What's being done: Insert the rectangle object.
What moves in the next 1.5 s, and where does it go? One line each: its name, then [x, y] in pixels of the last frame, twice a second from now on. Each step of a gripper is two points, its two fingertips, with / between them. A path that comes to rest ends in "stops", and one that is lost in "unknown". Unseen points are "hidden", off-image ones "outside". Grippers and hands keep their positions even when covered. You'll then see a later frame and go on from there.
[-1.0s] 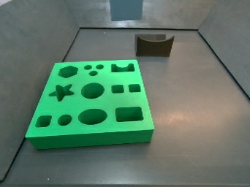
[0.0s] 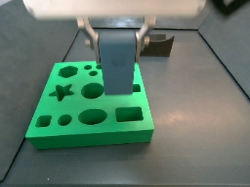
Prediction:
blue rectangular block: [118, 64] [121, 85] [129, 97] [135, 105]
robot gripper: [98, 63]/[137, 62] [103, 86]/[139, 85] [111, 99]/[145, 97] [119, 107]/[152, 105]

